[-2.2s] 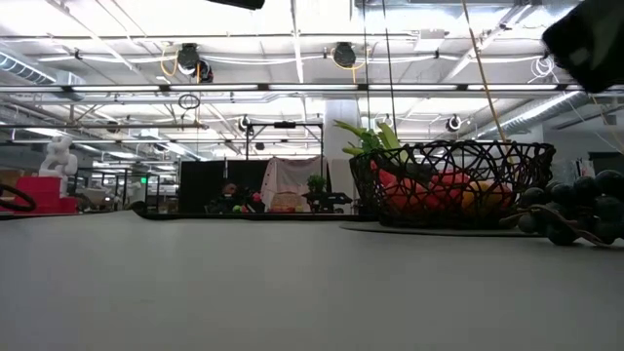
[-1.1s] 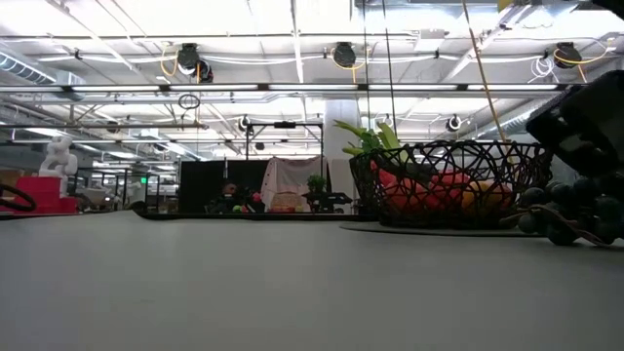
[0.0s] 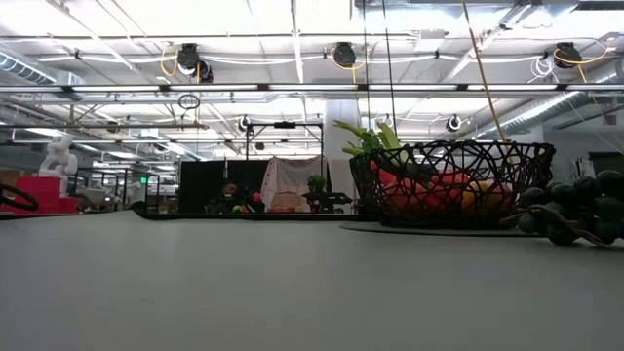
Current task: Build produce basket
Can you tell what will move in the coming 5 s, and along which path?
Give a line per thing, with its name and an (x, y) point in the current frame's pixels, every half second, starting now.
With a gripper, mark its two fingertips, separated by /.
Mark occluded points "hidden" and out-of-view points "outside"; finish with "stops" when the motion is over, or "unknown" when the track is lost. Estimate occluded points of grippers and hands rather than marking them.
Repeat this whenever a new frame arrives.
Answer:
dark green pepper: hidden hidden hidden hidden hidden (422, 23) (439, 113) (472, 138) (504, 163) (513, 174) (513, 174)
robot's right gripper: outside outside outside outside outside outside/(428, 5) (425, 117)/(444, 113) (455, 141)/(478, 136) (437, 89)/(459, 106) (507, 23)/(499, 77) outside

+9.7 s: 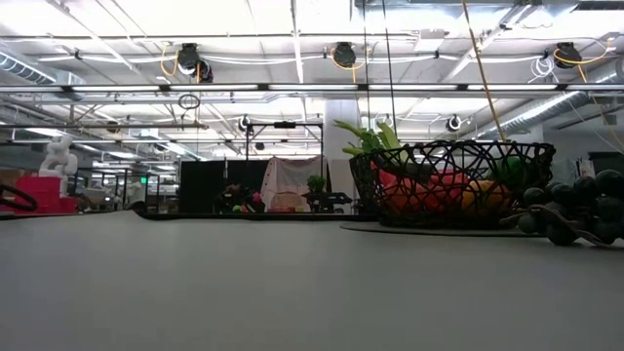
yellow-green pear: hidden hidden hidden hidden hidden hidden (371, 2) (395, 45) (425, 98) (454, 151) (464, 188)
robot's right gripper: outside outside outside outside outside outside outside (378, 27)/(399, 14) (408, 97)/(428, 92) (433, 147)/(461, 147) (412, 114)/(436, 130)

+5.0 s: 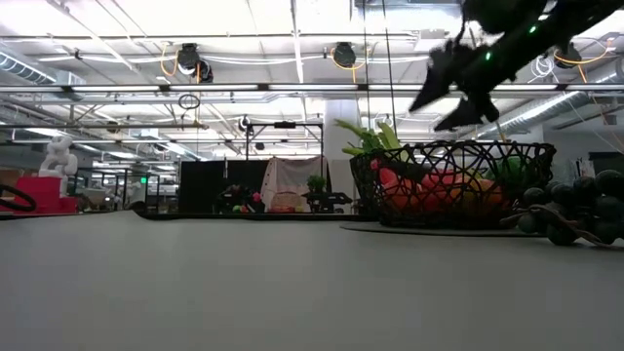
bunch of dark grapes: (579, 209) (579, 209) (579, 209) (579, 209) (579, 209) (580, 210) (582, 212) (583, 213) (574, 199) (562, 183) hidden
robot's left gripper: outside outside outside outside outside (226, 1)/outside outside outside outside stops
robot's right gripper: (412, 114)/(436, 130) (435, 24)/(441, 77) outside/(471, 78) (497, 78)/(514, 160) (469, 121)/(502, 151) (500, 212)/(528, 209) (487, 213)/(516, 214) (513, 232)/(529, 222) (517, 237)/(520, 235) (444, 109)/(444, 111) outside

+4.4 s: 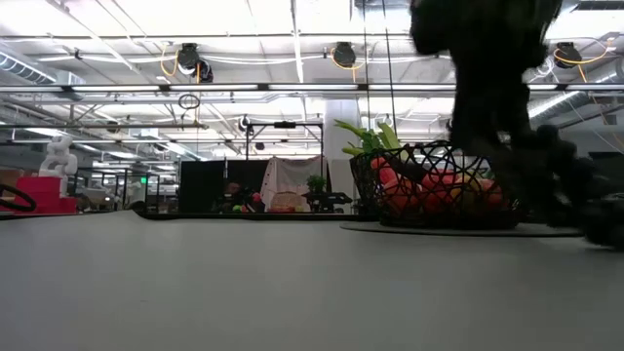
bunch of dark grapes: (562, 183) hidden hidden hidden hidden hidden (441, 8) (420, 61) (433, 98) (455, 129) (469, 157)
robot's left gripper: outside outside outside outside outside outside outside outside outside (250, 10)/outside (251, 9)/outside
robot's right gripper: (456, 151)/(457, 153) outside outside outside outside outside outside (390, 19)/(391, 20) (425, 73)/(427, 73) (422, 104)/(424, 104) (434, 130)/(444, 127)

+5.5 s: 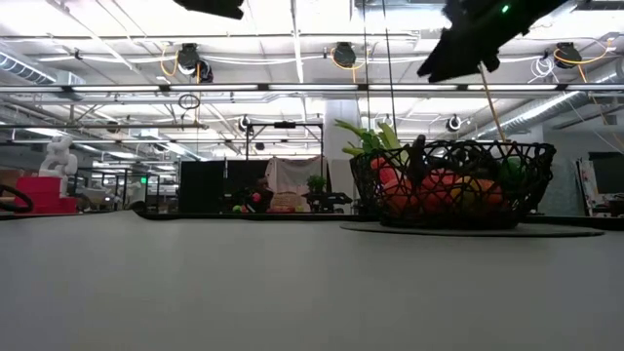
robot's left gripper: (247, 13)/outside (219, 28)/(225, 19) (209, 57)/(210, 57) (209, 57)/(209, 56) (197, 39)/(197, 39) (185, 45)/(185, 45) (172, 52)/(171, 52) (167, 92)/(167, 92) (163, 93)/(163, 93) (162, 101)/(162, 101) (156, 102)/(156, 101)
robot's right gripper: (418, 76)/(430, 82) (426, 49)/(424, 56) (450, 79)/(450, 79) (472, 62)/(472, 62) (490, 61)/(490, 61) (495, 70)/(495, 70) stops

